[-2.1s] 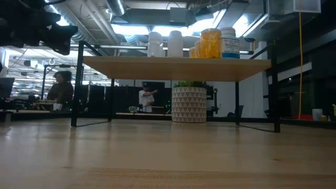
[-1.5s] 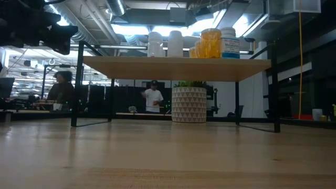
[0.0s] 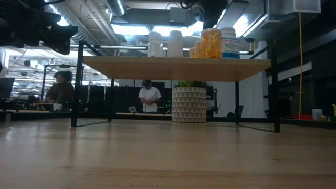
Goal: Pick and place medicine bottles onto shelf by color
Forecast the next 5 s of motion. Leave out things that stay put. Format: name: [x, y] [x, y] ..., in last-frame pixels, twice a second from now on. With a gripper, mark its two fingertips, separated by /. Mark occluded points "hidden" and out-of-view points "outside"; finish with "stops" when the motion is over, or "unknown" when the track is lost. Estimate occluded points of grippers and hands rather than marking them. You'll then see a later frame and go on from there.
large orange pill bottle: [211, 44] [211, 44] [211, 44] [211, 44] [211, 44] [211, 44] [211, 44] [211, 44] [211, 44] [208, 44] [201, 44]
small orange pill bottle: [203, 51] [203, 51] [203, 51] [204, 51] [205, 51] [207, 51] [207, 51] [207, 51] [207, 51] [209, 51] [215, 51]
robot's right gripper: [203, 37]/[203, 37] [202, 40]/[202, 40] [203, 40]/[203, 40] [202, 41]/[202, 41] [197, 44]/[197, 44] [207, 30]/[207, 30] [210, 32]/[210, 32] [205, 32]/[205, 32] [210, 33]/[210, 33] [207, 37]/[207, 37] [199, 37]/[199, 37]

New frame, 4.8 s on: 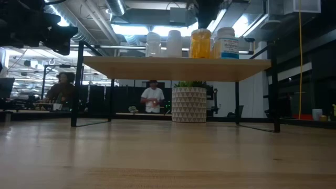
robot's right gripper: [199, 37]/[199, 37] [199, 29]/[199, 29] [185, 14]/[185, 14] [170, 43]/[170, 43] [155, 28]/[155, 28] [168, 53]/[168, 53] [167, 57]/[167, 57] [163, 55]/[163, 55] [164, 55]/[164, 55] [166, 43]/[166, 43] [169, 41]/[169, 41]

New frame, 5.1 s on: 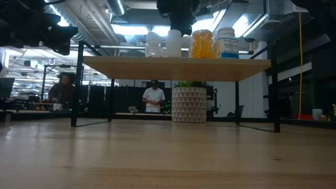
robot's right gripper: [168, 44]/[168, 44] [167, 50]/[167, 50] [163, 48]/[163, 48] [163, 42]/[163, 42] [165, 34]/[165, 34] [169, 54]/[169, 54] [167, 55]/[167, 55] [164, 57]/[164, 57] [163, 50]/[163, 50] [182, 24]/[182, 24] [195, 2]/[195, 2]

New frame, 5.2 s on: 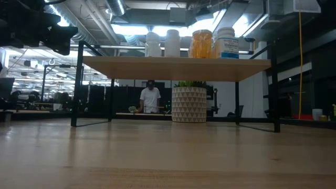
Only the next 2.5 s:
robot's right gripper: outside outside outside outside [295, 13]/[294, 14] [295, 29]/[294, 30]

